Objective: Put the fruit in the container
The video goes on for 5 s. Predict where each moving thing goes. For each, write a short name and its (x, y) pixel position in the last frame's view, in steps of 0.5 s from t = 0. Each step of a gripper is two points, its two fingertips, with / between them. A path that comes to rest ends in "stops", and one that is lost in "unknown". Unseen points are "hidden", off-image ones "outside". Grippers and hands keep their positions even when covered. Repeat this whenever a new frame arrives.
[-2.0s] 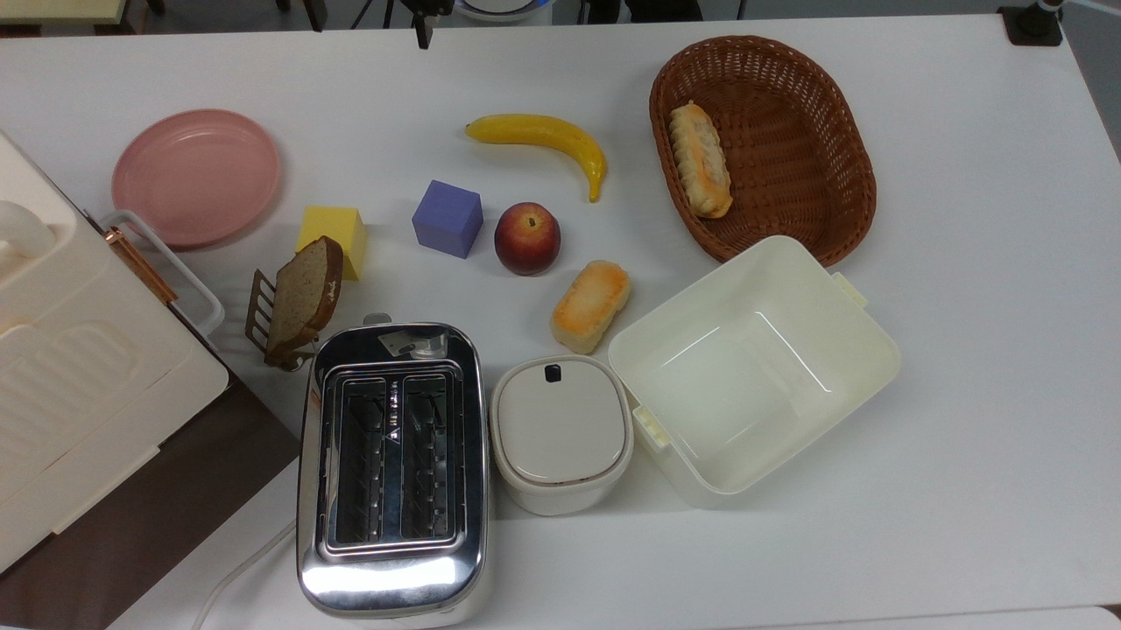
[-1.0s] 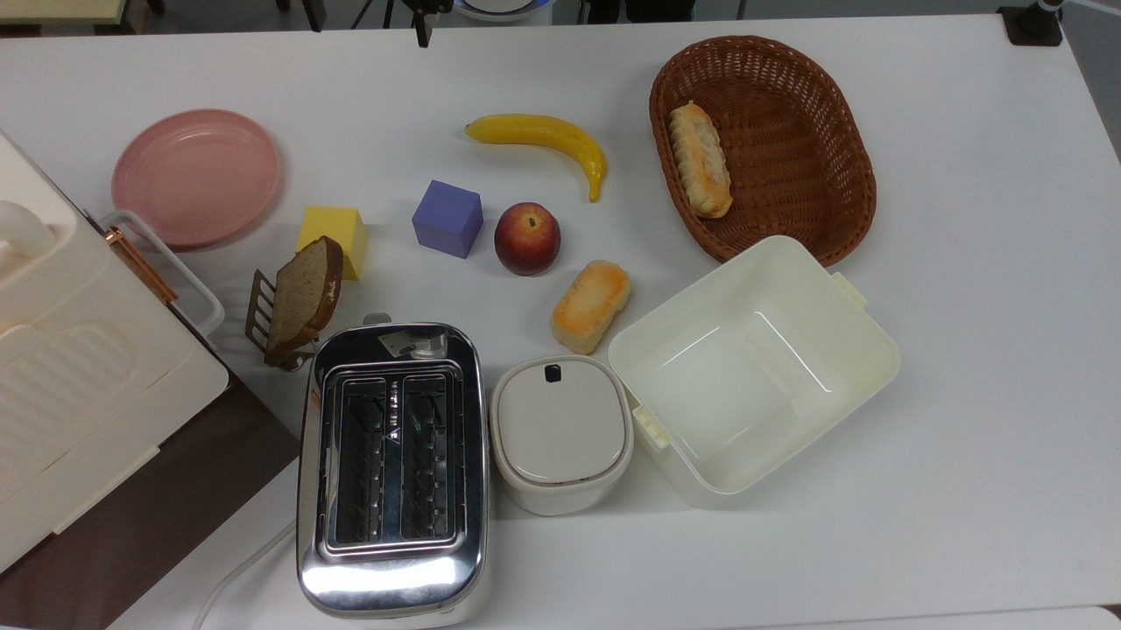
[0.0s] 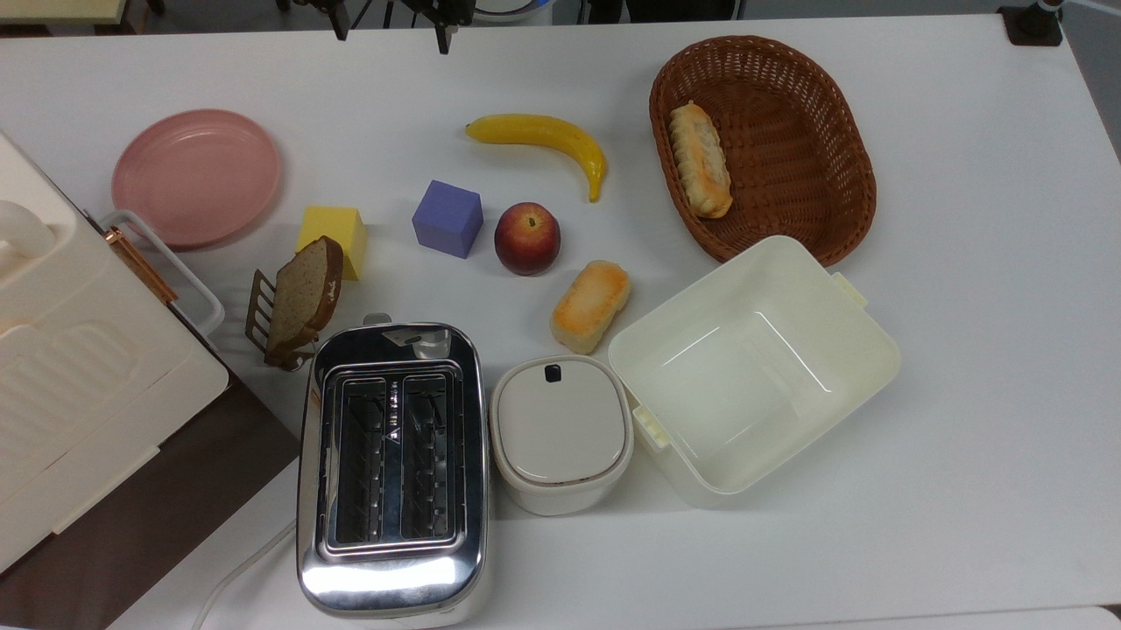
gripper: (344, 33)/(439, 47) (427, 69)/(502, 102) (451, 71)/(513, 118) (469, 114)/(519, 169) (476, 155)/(485, 223) (494, 146)/(491, 216) (530, 172)/(530, 240) (520, 182)/(518, 249) (519, 186)/(519, 251) (514, 200)/(516, 264) (511, 208)/(520, 262)

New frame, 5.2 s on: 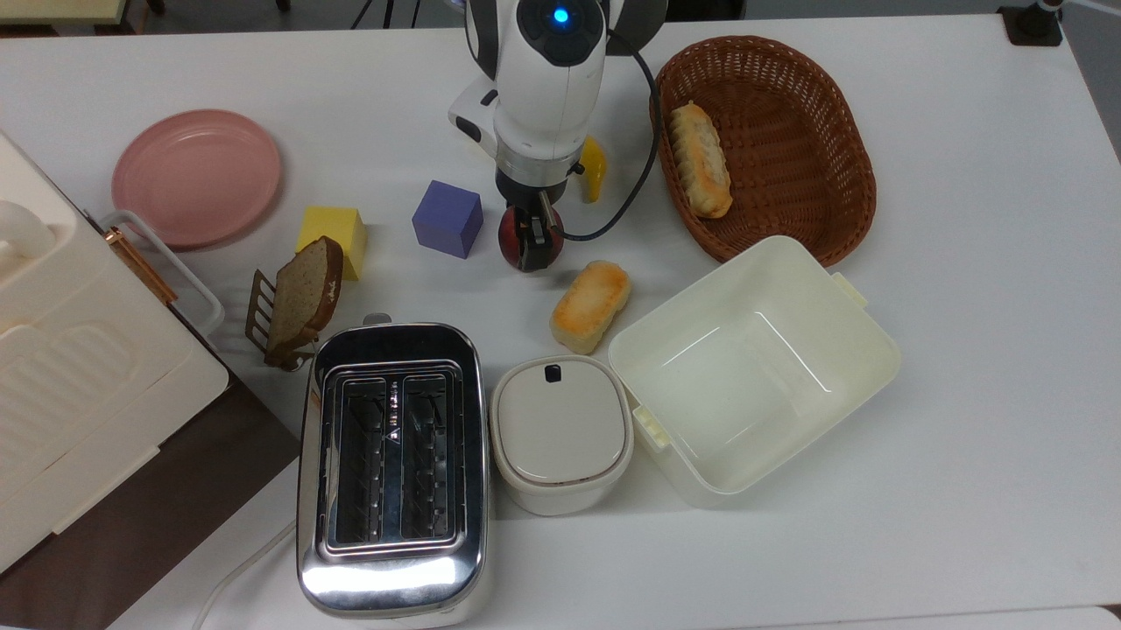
red apple: (531, 234) (541, 215) (585, 203) (656, 241) (696, 282) (712, 309) (713, 337) (713, 345) (708, 346) (686, 375) (681, 401)
gripper: (512, 208)/(522, 262) (515, 196)/(533, 252) (552, 176)/(594, 226) (613, 234)/(679, 268) (657, 287)/(736, 306) (668, 313)/(751, 327) (668, 350)/(748, 360) (674, 353)/(751, 361) (670, 353)/(746, 361) (664, 349)/(753, 358) (656, 348)/(746, 359)

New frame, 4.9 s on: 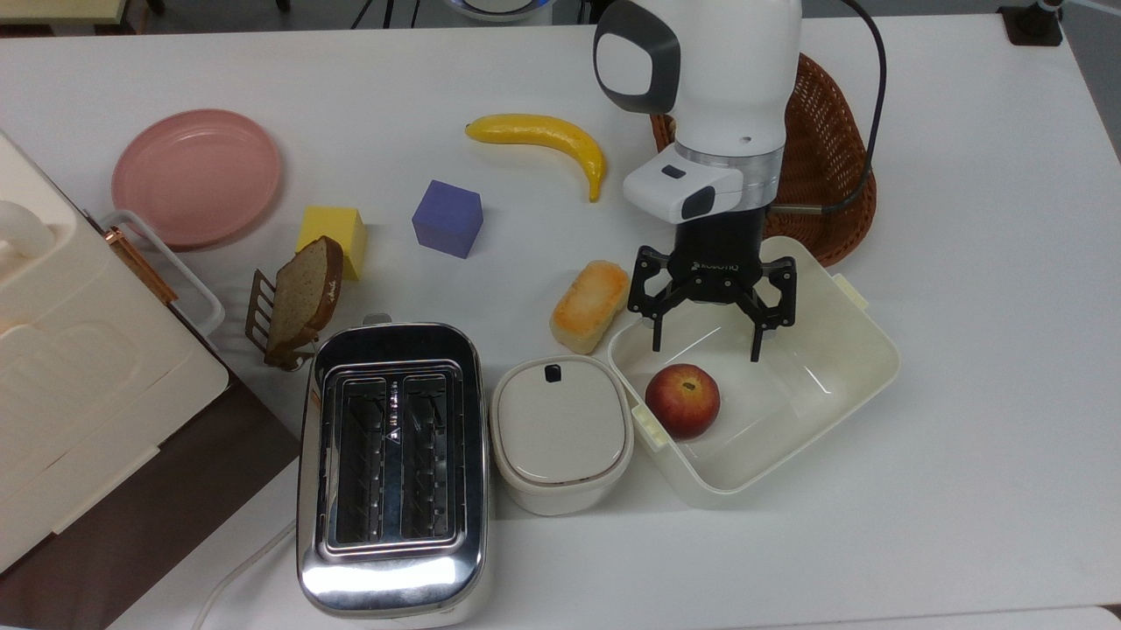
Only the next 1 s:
gripper: (660, 349)/(750, 359) (545, 181)/(637, 204) outside/(455, 1)

